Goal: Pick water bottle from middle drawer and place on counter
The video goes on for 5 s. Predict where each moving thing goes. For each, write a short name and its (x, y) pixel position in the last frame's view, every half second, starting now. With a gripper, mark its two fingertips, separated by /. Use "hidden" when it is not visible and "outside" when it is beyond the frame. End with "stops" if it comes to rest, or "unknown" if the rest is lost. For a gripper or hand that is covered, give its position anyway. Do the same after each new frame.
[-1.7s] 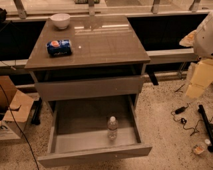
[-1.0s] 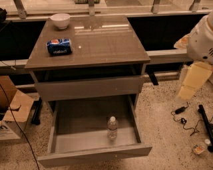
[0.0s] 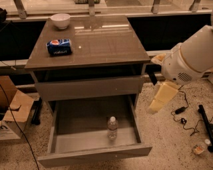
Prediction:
robot gripper with yellow fingers: (151, 60)/(150, 112) (145, 65)/(143, 113) (139, 69)/(137, 114) (132, 74)/(129, 116) (123, 81)/(120, 119) (119, 87)/(117, 122) (117, 91)/(116, 124) (117, 92)/(115, 124) (116, 93)/(114, 123) (115, 97)/(113, 126) (115, 101)/(112, 128)

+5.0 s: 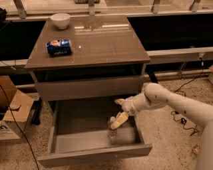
clear plastic water bottle: (112, 129) (113, 128) (113, 128) (111, 129) (109, 129) (92, 132) (76, 134) (70, 139) (72, 139) (70, 139) (70, 139)
robot gripper with yellow fingers: (115, 101)/(112, 128) (112, 106)/(110, 134) (110, 110)/(109, 140) (110, 108)/(109, 139) (110, 106)/(109, 137) (111, 107)/(110, 137) (113, 109)/(112, 136) (109, 113)/(109, 139) (104, 116)/(104, 141) (99, 118)/(98, 143) (92, 119)/(88, 145)

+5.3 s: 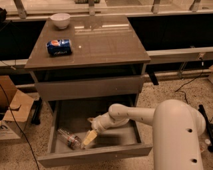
clear plastic water bottle: (70, 139) (70, 139) (70, 139) (69, 137) (69, 134) (69, 132) (69, 132) (76, 130) (84, 125) (89, 121) (94, 114)
robot gripper with yellow fingers: (88, 120)/(82, 147) (80, 120)/(74, 147) (75, 122)/(68, 148) (71, 125)/(65, 144) (70, 126)/(65, 141) (71, 126)/(66, 138) (71, 126)/(67, 138) (78, 124)/(76, 136) (85, 120)/(85, 132) (91, 115)/(92, 129) (95, 107)/(98, 123)

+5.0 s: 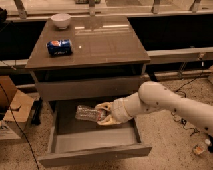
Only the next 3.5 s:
clear plastic water bottle: (94, 114) (95, 95) (95, 71) (95, 69) (98, 55) (101, 43) (102, 36) (97, 39)
robot gripper with yellow fingers: (95, 107)/(98, 123) (96, 88)/(100, 105) (96, 63)/(100, 81) (96, 60)/(101, 78) (99, 46)/(104, 65) (102, 34)/(108, 52) (102, 27)/(108, 45) (98, 31)/(102, 48)

